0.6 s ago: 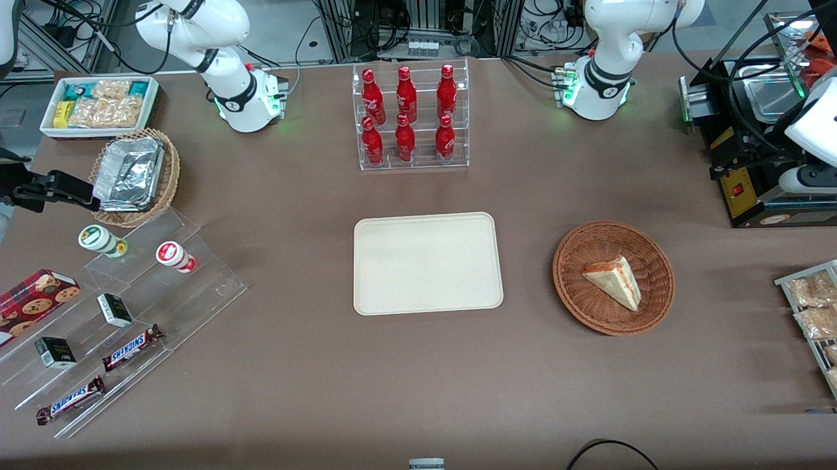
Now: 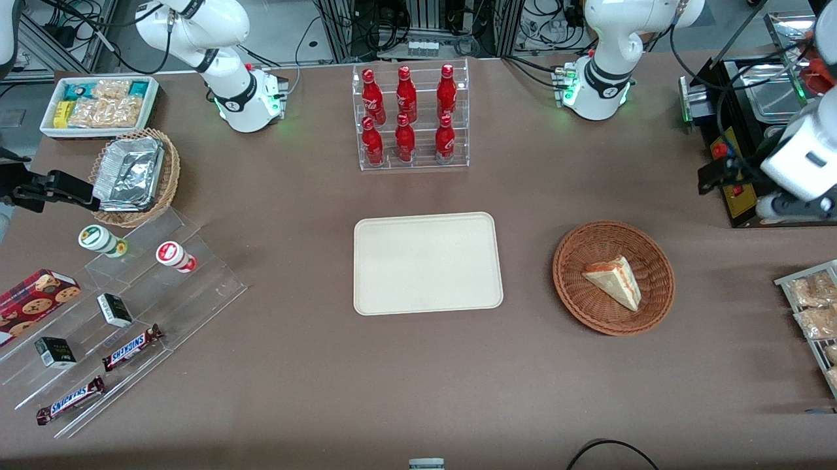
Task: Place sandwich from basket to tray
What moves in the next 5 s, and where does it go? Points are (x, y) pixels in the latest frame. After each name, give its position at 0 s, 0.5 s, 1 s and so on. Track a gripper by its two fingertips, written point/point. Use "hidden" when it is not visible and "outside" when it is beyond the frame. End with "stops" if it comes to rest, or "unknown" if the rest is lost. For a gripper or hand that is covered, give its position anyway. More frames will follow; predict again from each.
triangular sandwich: (616, 281) (616, 281) (616, 281) (616, 281) (616, 281) (615, 277) (613, 270) (569, 266) (509, 264) (449, 262) (426, 256)
gripper: (702, 191)/(757, 191) (667, 248)/(709, 236) (640, 272)/(667, 248) (618, 276)/(641, 252) (610, 283)/(631, 260) (608, 281)/(619, 270) (619, 266)/(625, 261) (533, 236)/(540, 234) (464, 233)/(471, 232) (432, 249)/(439, 249) (420, 244)/(427, 244)

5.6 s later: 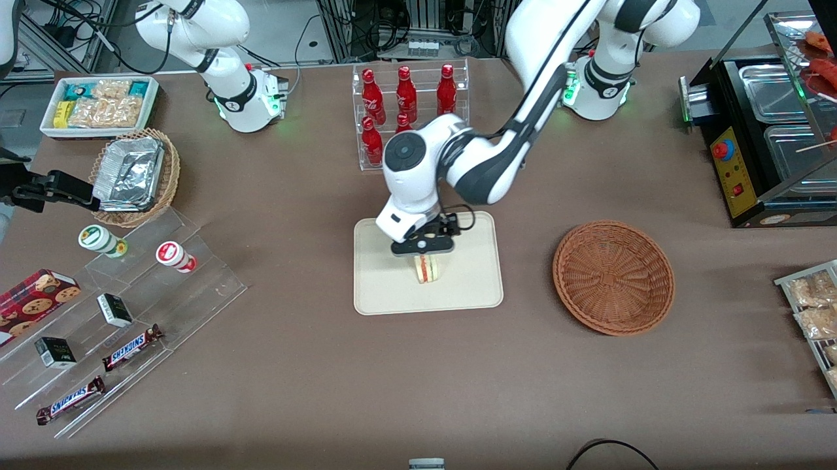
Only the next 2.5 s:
gripper: (411, 245)/(446, 241) (496, 237)/(540, 224) (609, 203)/(659, 190) (696, 180)/(751, 174) (707, 201)/(766, 198) (747, 200)/(807, 199)

